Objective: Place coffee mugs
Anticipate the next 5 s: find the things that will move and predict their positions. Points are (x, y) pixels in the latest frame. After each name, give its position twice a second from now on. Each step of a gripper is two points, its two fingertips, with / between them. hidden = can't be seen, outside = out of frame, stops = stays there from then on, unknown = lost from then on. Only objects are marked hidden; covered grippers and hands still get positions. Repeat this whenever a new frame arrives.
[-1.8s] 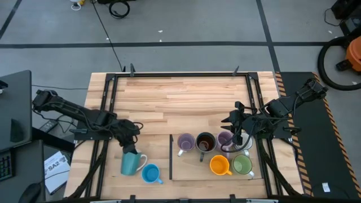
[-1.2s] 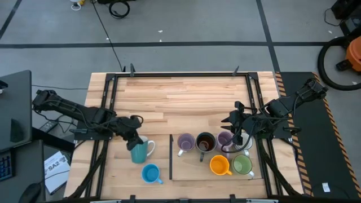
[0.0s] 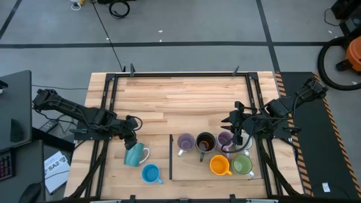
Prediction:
teal mug with white interior: (135, 155) (135, 155) (135, 155) (135, 155) (134, 157) (134, 158) (134, 156) (139, 141) (144, 126) (155, 124) (183, 140)
robot's left gripper: (137, 141)/(137, 141) (136, 141)/(137, 143) (135, 142)/(135, 148) (135, 141)/(135, 147) (134, 149)/(133, 154) (133, 155)/(132, 156) (133, 154)/(133, 155) (135, 143)/(135, 144) (141, 130)/(140, 131) (145, 129)/(145, 130) (174, 145)/(173, 146)

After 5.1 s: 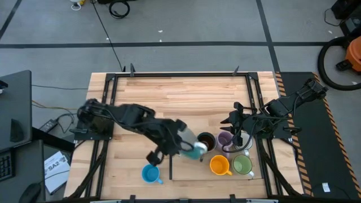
teal mug with white interior: (192, 145) (194, 163) (195, 168) (196, 167) (197, 165) (198, 165) (199, 165) (201, 164) stops
robot's left gripper: (180, 152)/(180, 153) (184, 173)/(182, 173) (186, 174)/(184, 175) (188, 175)/(186, 176) (189, 172)/(188, 173) (190, 172)/(189, 172) (192, 171)/(190, 172) (198, 172)/(195, 175) (201, 170)/(197, 173) (200, 172)/(197, 175) (198, 169)/(195, 173)

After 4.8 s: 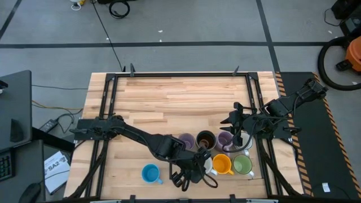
blue mug: (151, 174) hidden hidden (151, 174) (151, 174) (151, 174) (151, 174) (151, 176) (153, 182) (168, 186) (179, 184)
robot's left gripper: (203, 173)/(199, 176) (183, 166)/(180, 171) (155, 170)/(153, 176) (140, 162)/(140, 168) (141, 162)/(142, 166) (145, 163)/(147, 166) (147, 165)/(149, 168) (149, 166)/(150, 168) (146, 179)/(146, 180) (163, 186)/(163, 187) (182, 167)/(182, 168)

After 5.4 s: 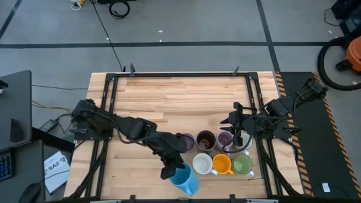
blue mug: (184, 179) (184, 178) (185, 176) (184, 173) (183, 170) stops
robot's left gripper: (185, 167)/(185, 168) (185, 167)/(185, 168) (185, 164)/(185, 165) (184, 162)/(184, 163) (183, 161)/(183, 162) (182, 157)/(183, 159) (183, 157)/(183, 159) (182, 156)/(183, 161) (192, 157)/(192, 163) (186, 140)/(185, 146) (163, 124)/(163, 131)

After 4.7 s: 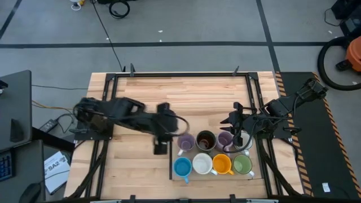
robot's left gripper: (179, 131)/(179, 137) (153, 125)/(153, 131) (146, 128)/(145, 133) (139, 118)/(138, 123) (138, 119)/(137, 123) (141, 117)/(141, 122) (141, 114)/(141, 119) stops
robot's right gripper: (220, 128)/(220, 124) (220, 129)/(221, 125) (220, 129)/(220, 124) (217, 128)/(217, 124) (224, 122)/(224, 117) (241, 111)/(240, 106) (245, 112)/(243, 108) (239, 112)/(238, 108) (231, 115)/(230, 111) (226, 116)/(226, 112) (225, 117)/(225, 113)

